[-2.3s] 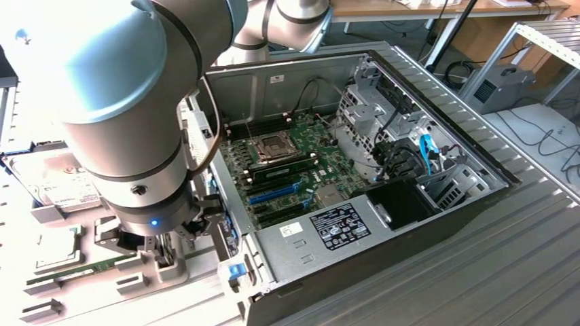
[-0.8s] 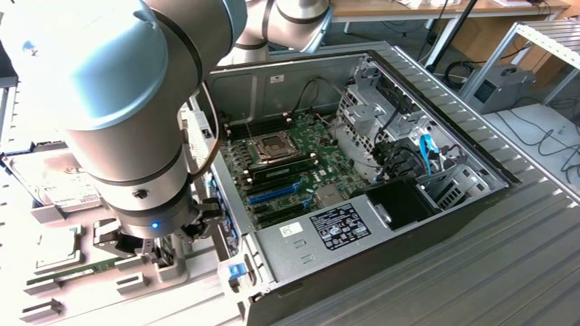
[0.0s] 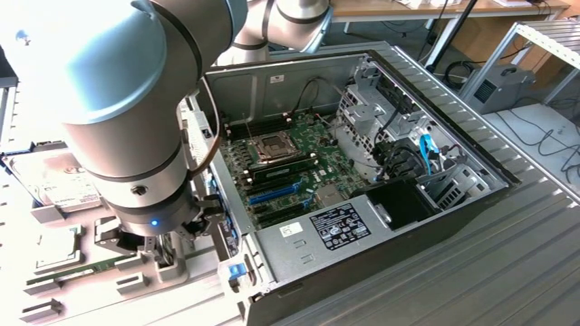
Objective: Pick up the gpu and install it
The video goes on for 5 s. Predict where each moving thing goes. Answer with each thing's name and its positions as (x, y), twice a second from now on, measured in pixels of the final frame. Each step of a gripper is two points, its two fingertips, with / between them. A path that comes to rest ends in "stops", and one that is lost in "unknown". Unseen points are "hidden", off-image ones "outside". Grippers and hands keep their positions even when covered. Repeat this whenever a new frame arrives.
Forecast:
gripper: (193, 246)/(163, 254) (192, 245)/(163, 253) (187, 243)/(158, 251) (183, 235)/(154, 243) (179, 225)/(150, 233) (173, 216)/(145, 223) (169, 212)/(142, 218) (168, 213)/(141, 219) (165, 214)/(144, 219) (161, 215)/(149, 218) (161, 215)/(149, 218)

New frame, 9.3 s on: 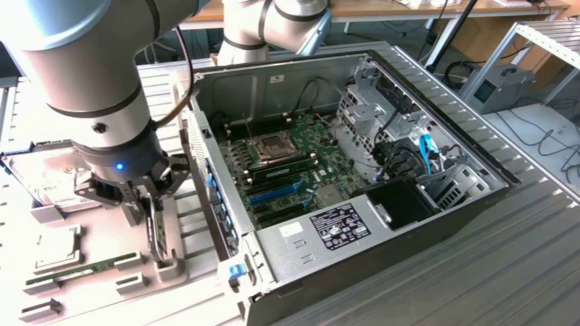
graphics card: (158, 225) (157, 224) (156, 223) (155, 223) (154, 222) (153, 221) (153, 220) (152, 219) (151, 217) stops
gripper: (158, 208)/(146, 210) (157, 206)/(146, 209) (157, 205)/(145, 208) (157, 204)/(145, 207) (156, 203)/(144, 206) (156, 201)/(144, 204) (155, 200)/(143, 203) (155, 198)/(142, 201) (154, 196)/(141, 199) (153, 194)/(140, 196) (152, 192)/(139, 194)

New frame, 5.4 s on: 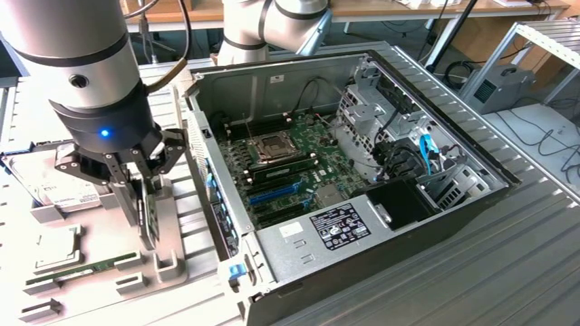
graphics card: (149, 212) (147, 210) (146, 208) (145, 206) (142, 199) (136, 185) (126, 160) (123, 152) (122, 148) (120, 144) (118, 140)
gripper: (152, 190)/(139, 193) (151, 188)/(138, 191) (150, 185)/(137, 188) (149, 183)/(136, 186) (148, 181)/(135, 184) (144, 168)/(129, 170) (132, 136)/(116, 139) (127, 121)/(110, 123) (126, 118)/(108, 120) (125, 115)/(107, 117) (124, 111)/(105, 113)

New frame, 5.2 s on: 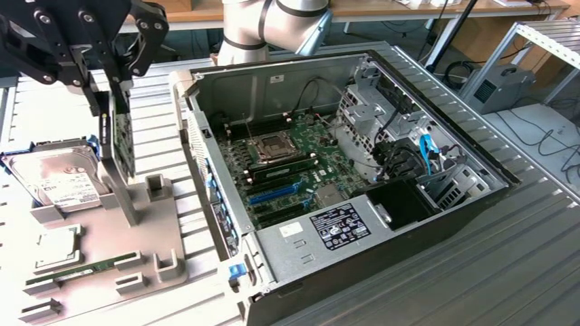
graphics card: (118, 139) (117, 136) (115, 133) (114, 128) (112, 124) (110, 120) (108, 116) (106, 111) (104, 107) (102, 102) (100, 98)
gripper: (123, 110)/(105, 112) (122, 105)/(103, 108) (120, 101)/(101, 104) (119, 97)/(100, 100) (117, 93)/(98, 95) (116, 89)/(96, 91) (114, 85)/(94, 87) (113, 81)/(93, 83) (111, 76)/(91, 78) (110, 72)/(89, 74) (108, 67)/(87, 69)

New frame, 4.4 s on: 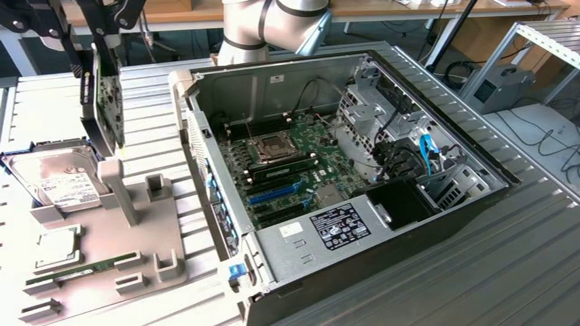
graphics card: (102, 103) (101, 99) (99, 94) (97, 89) (95, 86) (94, 84) (93, 82) (92, 80) (95, 84) (98, 89) (100, 94)
gripper: (110, 72)/(89, 74) (108, 68)/(88, 70) (107, 64)/(86, 66) (105, 58)/(83, 60) (103, 54)/(82, 56) (101, 46)/(78, 48) (100, 46)/(78, 47) (102, 48)/(79, 50) (104, 54)/(82, 56) (106, 59)/(85, 61) (108, 64)/(87, 66)

